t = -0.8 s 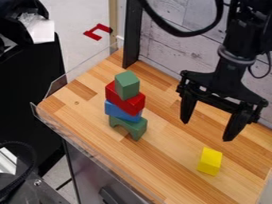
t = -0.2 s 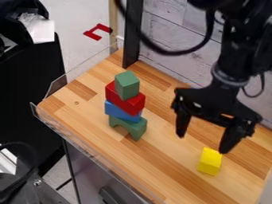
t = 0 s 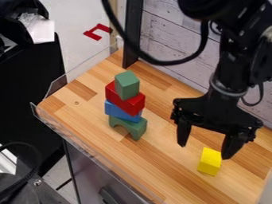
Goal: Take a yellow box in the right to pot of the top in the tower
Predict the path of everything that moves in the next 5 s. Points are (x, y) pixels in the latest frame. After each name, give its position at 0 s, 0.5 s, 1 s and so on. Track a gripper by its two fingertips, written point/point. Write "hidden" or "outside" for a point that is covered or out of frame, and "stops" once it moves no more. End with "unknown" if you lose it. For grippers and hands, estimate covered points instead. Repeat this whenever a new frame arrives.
yellow cube: (210, 161) (210, 161) (210, 161) (210, 161) (210, 161) (210, 161) (210, 161) (196, 119) (169, 84) (153, 69) (143, 68)
black robot gripper: (182, 147)/(224, 159) (193, 157)/(237, 168) (199, 165)/(241, 178) (198, 166)/(239, 180) (195, 165)/(233, 178) (194, 169)/(230, 180) (196, 171)/(221, 178) (180, 131)/(210, 131) (156, 98)/(185, 94) (141, 84)/(169, 78) (132, 82)/(160, 76)

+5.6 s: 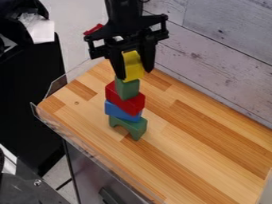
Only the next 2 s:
black robot gripper: (122, 80)/(149, 72) (121, 82)/(149, 74) (121, 84)/(150, 76) (117, 82)/(151, 73) (113, 76)/(152, 66)

